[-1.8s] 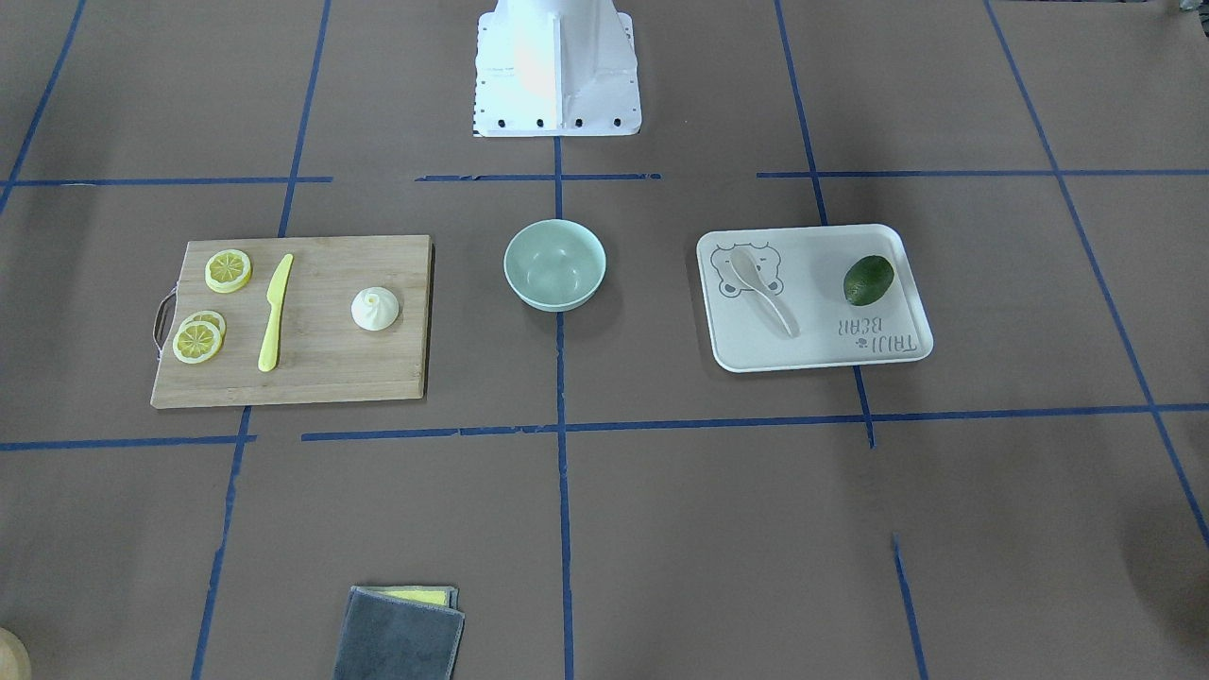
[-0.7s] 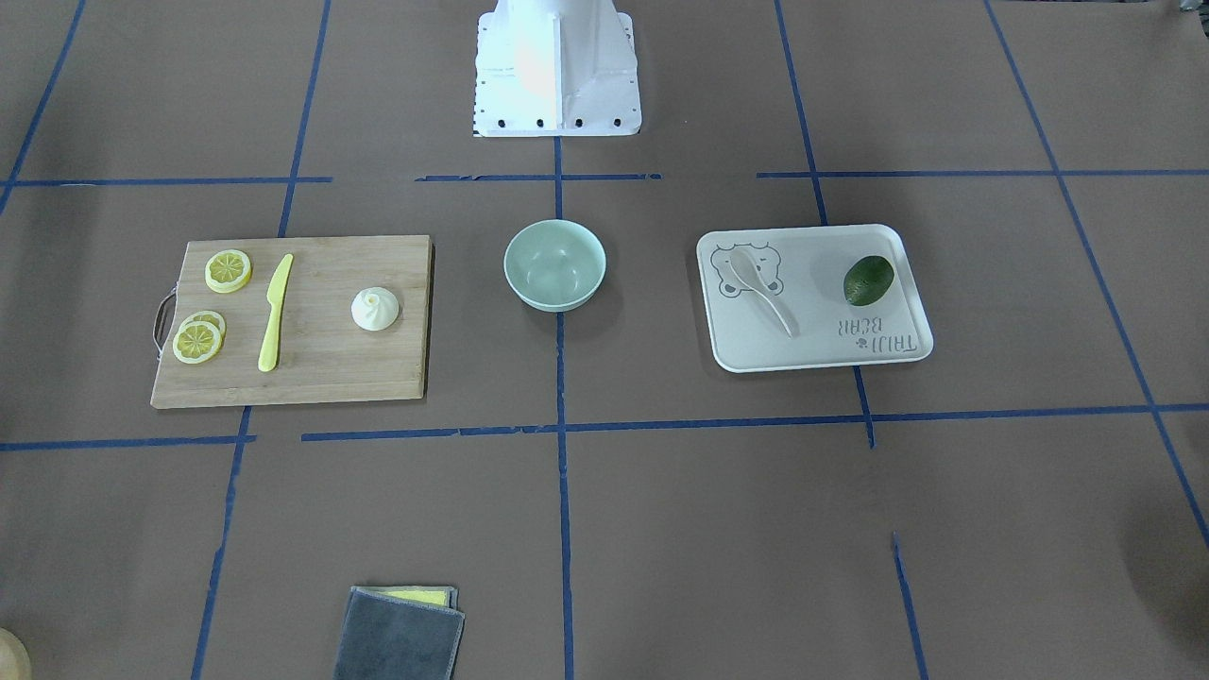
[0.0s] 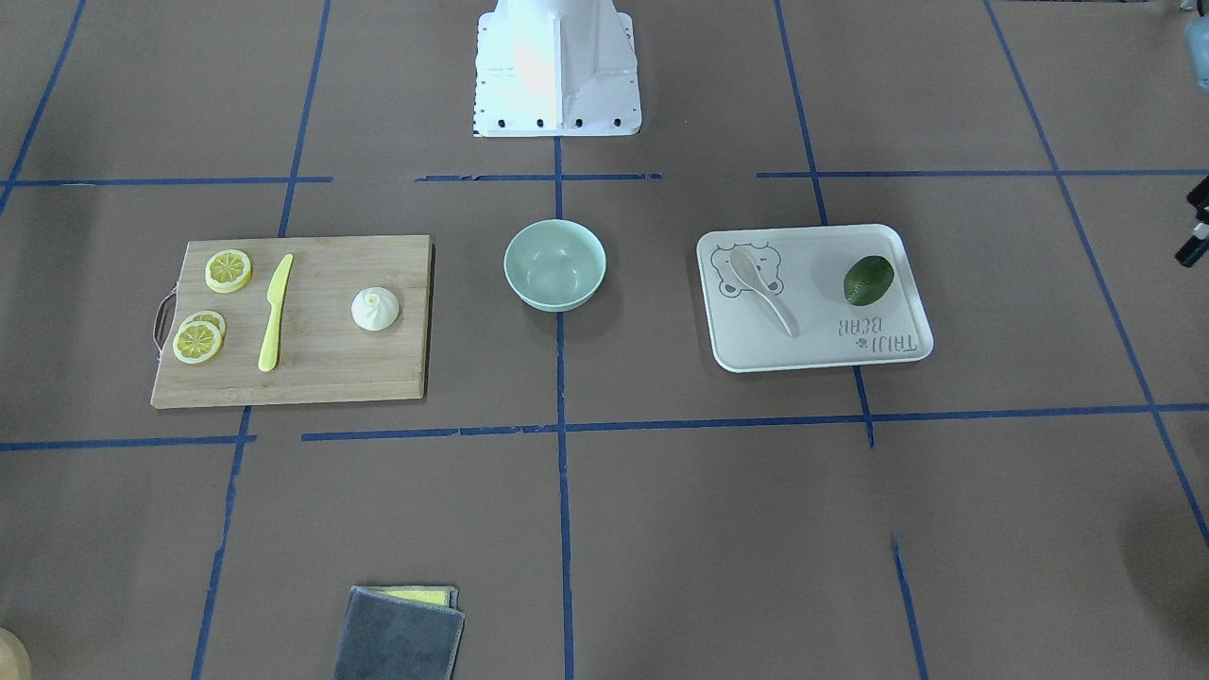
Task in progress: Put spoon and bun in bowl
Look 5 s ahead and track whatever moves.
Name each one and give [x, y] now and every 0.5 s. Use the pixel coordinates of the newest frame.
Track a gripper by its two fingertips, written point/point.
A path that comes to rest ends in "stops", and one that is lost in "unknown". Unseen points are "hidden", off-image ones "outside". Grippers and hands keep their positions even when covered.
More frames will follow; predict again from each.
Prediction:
white spoon: [761, 287] [761, 287] [761, 287] [761, 287] [761, 287] [763, 288] [766, 290] [763, 290] [705, 282] [647, 275] [611, 277]
robot's left gripper: outside/[1189, 267] [1009, 301]/[933, 270] [903, 303]/[834, 299] [818, 312]/[779, 322] [800, 308]/[763, 319] [795, 305]/[758, 316] [793, 306]/[759, 316] [778, 310]/[768, 314] [758, 301]/[747, 305] [682, 291]/[671, 296] [607, 290]/[595, 295]

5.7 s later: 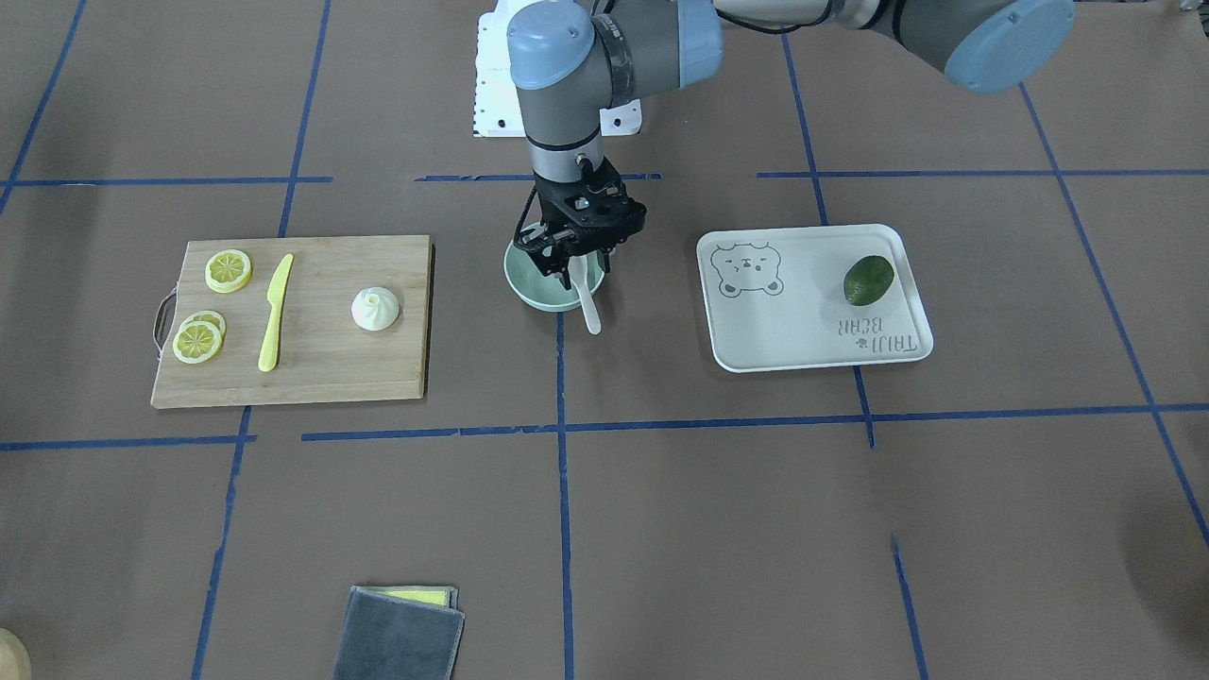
white bun: [376, 308] [376, 308] [376, 308] [376, 308] [376, 308] [376, 308] [376, 308] [376, 308] [429, 294] [494, 277] [536, 268]
robot's left gripper: [600, 275]/[571, 288] [677, 242]/[606, 249] [890, 307]/[805, 290] outside/[1158, 303] outside outside stops
robot's right gripper: outside outside outside outside [153, 269]/[69, 301] [317, 281]/[242, 303] [408, 292]/[344, 308] [400, 301]/[355, 312] [404, 304]/[389, 308] [502, 271]/[490, 274] [551, 260]/[527, 264]

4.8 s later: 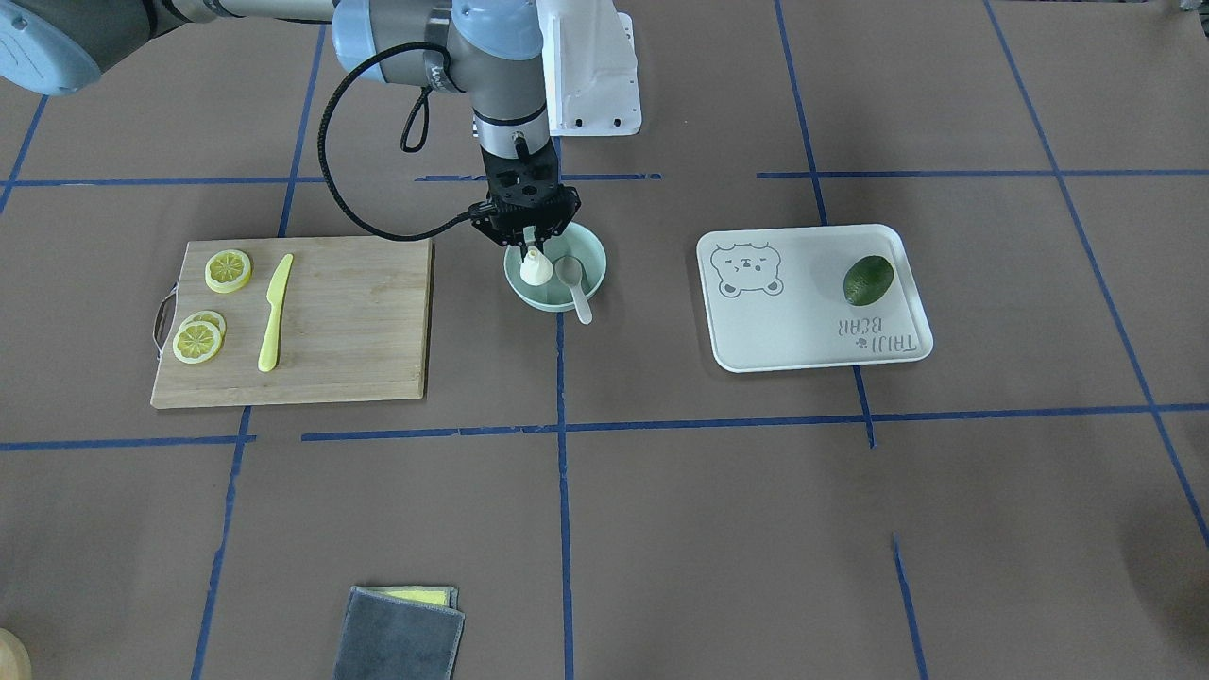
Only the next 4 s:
robot's right gripper: [540, 262]/[529, 264] [567, 250]/[514, 260] [544, 262]/[474, 274] [353, 339]/[267, 365] [0, 349]/outside outside outside stops

